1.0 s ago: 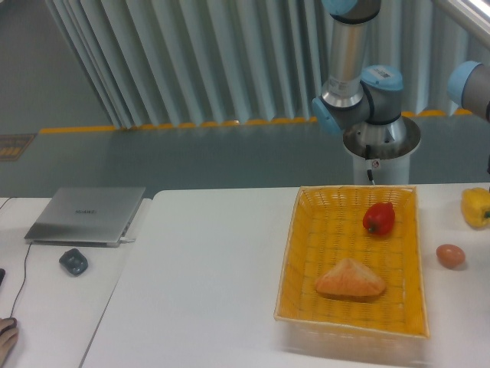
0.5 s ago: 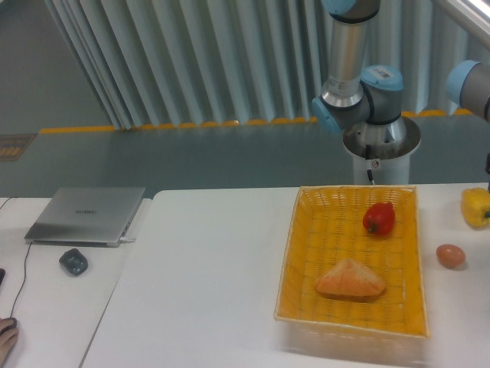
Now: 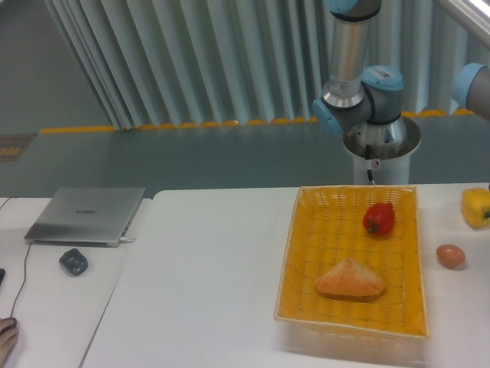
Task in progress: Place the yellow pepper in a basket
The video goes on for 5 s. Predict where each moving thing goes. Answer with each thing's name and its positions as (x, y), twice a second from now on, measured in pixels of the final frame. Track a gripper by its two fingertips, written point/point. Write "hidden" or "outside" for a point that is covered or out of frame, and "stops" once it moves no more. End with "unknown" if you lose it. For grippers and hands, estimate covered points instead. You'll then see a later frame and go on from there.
gripper: outside outside outside/(486, 205) outside/(482, 188) outside/(468, 179) outside/(472, 182) outside/(472, 187) outside/(474, 196) outside/(471, 197) outside/(471, 203) outside/(479, 207)

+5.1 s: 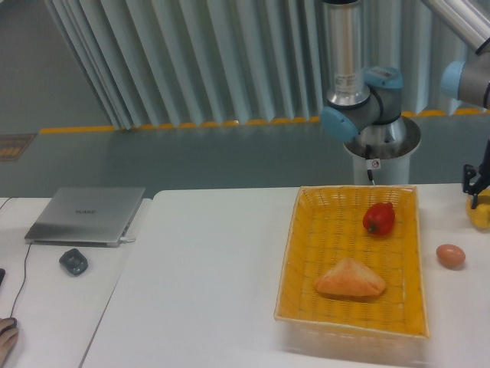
yellow bell pepper: (482, 209) (475, 202) (432, 206) (374, 211) (320, 221) (303, 229) (321, 237) (351, 239) stops
gripper: outside/(482, 207) outside/(478, 199) (444, 207)/(418, 204) (389, 215)/(364, 211) (324, 223)/(302, 218) (317, 230)/(290, 223) (319, 229)/(285, 221) (326, 231)/(290, 223) (371, 235)/(336, 222) (434, 237)/(406, 213) (480, 233)/(458, 204)

